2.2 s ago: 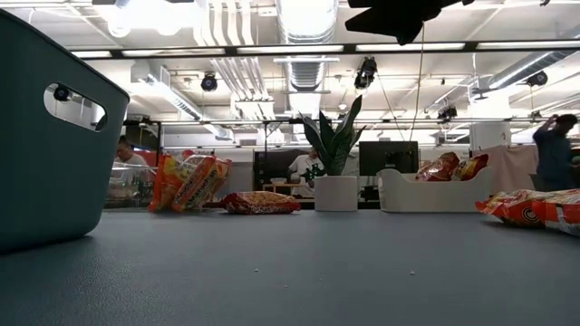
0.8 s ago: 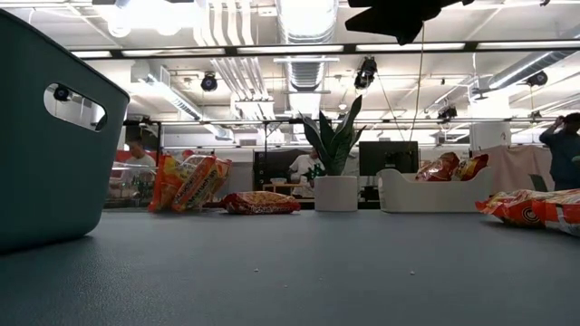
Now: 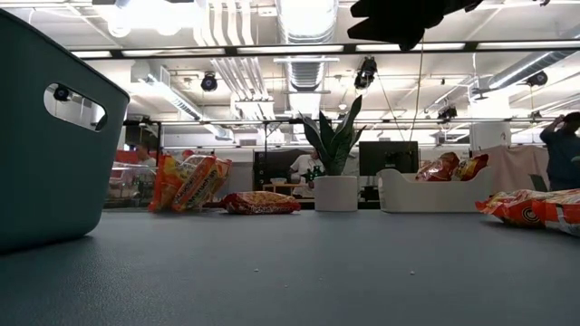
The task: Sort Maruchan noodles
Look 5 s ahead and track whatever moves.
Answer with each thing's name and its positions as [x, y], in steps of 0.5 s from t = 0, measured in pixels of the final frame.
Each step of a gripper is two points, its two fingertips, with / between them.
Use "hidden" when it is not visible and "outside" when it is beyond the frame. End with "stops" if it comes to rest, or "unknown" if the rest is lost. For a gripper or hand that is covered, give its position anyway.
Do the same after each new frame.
teal plastic basket: [54, 138] [54, 138] [54, 138] [54, 138] [54, 138] [54, 136] [53, 136] [55, 136] [61, 135] [66, 135] [66, 135]
robot's right gripper: [352, 14]/[349, 33] [350, 8]/[347, 28] [351, 11]/[347, 30] [356, 28]/[352, 44] [360, 40]/[356, 54] [359, 37]/[354, 51] [361, 41]/[355, 54] [361, 41]/[355, 54] [361, 41]/[356, 55] [360, 40]/[355, 53] [354, 22]/[351, 40]

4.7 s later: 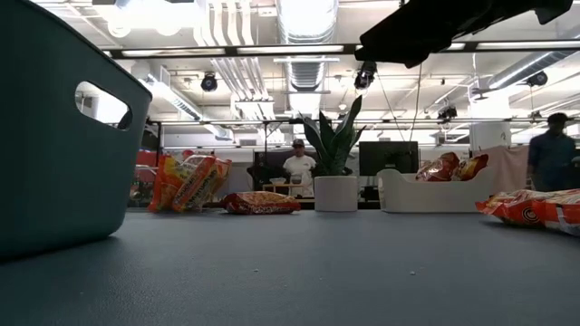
teal plastic basket: [66, 135] [66, 135] [66, 135] [66, 135] [66, 135] [69, 135] [76, 134] stops
robot's left gripper: outside [27, 15]/[27, 15] outside outside outside outside outside outside outside [33, 28]/[10, 0] [5, 60]/outside
robot's right gripper: [361, 42]/[356, 55] [344, 2]/[343, 23] outside/[337, 14] [332, 5]/[336, 23] [332, 6]/[336, 24] [333, 10]/[337, 27] [333, 11]/[337, 28] [333, 11]/[337, 28] [334, 11]/[337, 28] [340, 32]/[342, 47] [340, 32]/[342, 46]

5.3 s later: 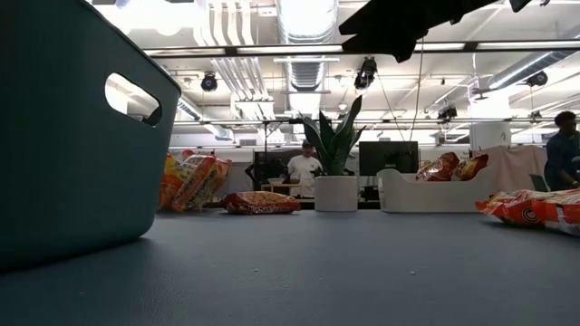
robot's left gripper: [21, 76]/outside [44, 102]/[35, 100] [33, 79]/[33, 79] [27, 38]/[25, 37] [30, 28]/[7, 15] outside outside [164, 13]/[164, 13] [172, 48]/[172, 48] [170, 57]/[170, 57] [170, 57]/[170, 57]
robot's right gripper: [340, 32]/[342, 46] [340, 30]/[342, 45] [339, 30]/[342, 45] [338, 27]/[341, 42] [338, 27]/[341, 42] [337, 20]/[343, 41] [315, 69]/[325, 80] [301, 119]/[308, 117] [272, 164]/[279, 160] [264, 194]/[270, 188] [264, 200]/[265, 199]

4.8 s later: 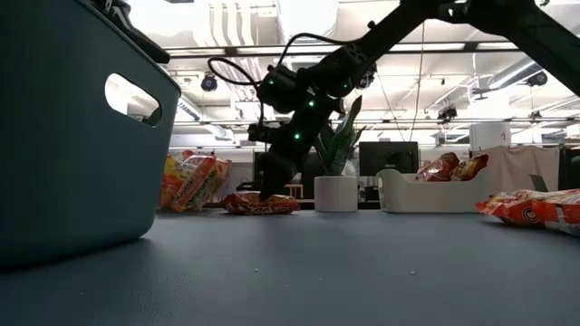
red Maruchan ramen packet: [260, 203] [268, 202] [295, 204] [295, 204] [295, 204] [295, 204] [295, 204] [296, 204] [294, 203] [288, 198] [288, 196]
robot's left gripper: [170, 57]/[170, 57] [170, 56]/[170, 56] [177, 50]/[177, 50] [215, 60]/[215, 60] [252, 118]/[252, 118] [271, 157]/[271, 157] [263, 170]/[263, 170] [267, 193]/[267, 193] [256, 209]/[256, 209] [244, 219]/[244, 219] [246, 215]/[246, 215]
robot's right gripper: [265, 196]/[269, 192] [268, 195]/[268, 195] [303, 184]/[303, 184] [327, 169]/[327, 169] [327, 147]/[327, 147] [320, 140]/[320, 140] [324, 142]/[324, 143] [332, 153]/[347, 167] [310, 175]/[334, 198] [290, 179]/[310, 203] [292, 187]/[304, 202]

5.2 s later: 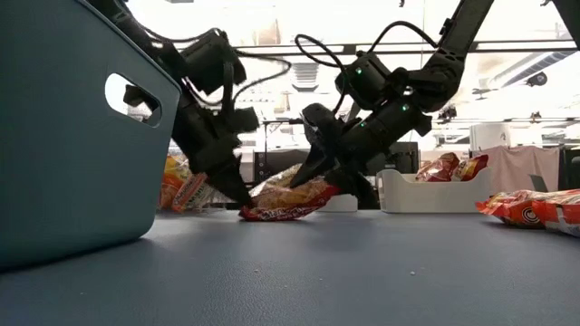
red Maruchan ramen packet: [289, 194] [345, 148] [397, 115] [428, 133] [423, 157] [420, 167] [420, 171] [420, 176] [420, 182] stops
robot's left gripper: [249, 206]/[249, 206] [254, 117]/[254, 117] [249, 90]/[249, 90] [247, 99]/[247, 99] [245, 103]/[245, 103] [245, 103]/[245, 103] [245, 103]/[245, 103] [243, 106]/[243, 106] [244, 105]/[244, 105] [255, 83]/[255, 83] [257, 71]/[257, 71]
robot's right gripper: [293, 184]/[302, 195] [330, 149]/[337, 158] [397, 98]/[407, 102] [425, 123]/[434, 123] [417, 152]/[427, 152] [414, 158]/[423, 157] [413, 158]/[423, 157] [402, 147]/[418, 147] [396, 104]/[412, 108] [445, 111]/[448, 113] [525, 172]/[525, 172]

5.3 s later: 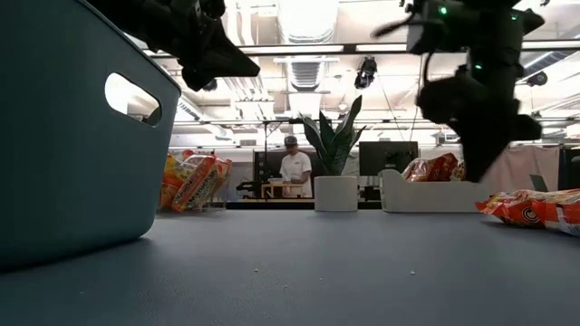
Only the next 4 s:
orange Maruchan ramen packet: [530, 208] [516, 208] [432, 209] [326, 208] stops
robot's left gripper: [257, 71]/[257, 71] [259, 67]/[259, 67] [260, 64]/[260, 64] [271, 95]/[271, 95] [309, 135]/[309, 135] [310, 173]/[310, 173] [300, 188]/[300, 188] [291, 195]/[291, 195] [285, 169]/[285, 169]
robot's right gripper: [474, 179]/[474, 179] [544, 163]/[544, 163] [358, 121]/[359, 121] [395, 119]/[395, 119] [405, 178]/[405, 178] [390, 167]/[390, 167] [392, 164]/[405, 175] [373, 162]/[392, 190] [376, 167]/[395, 196]

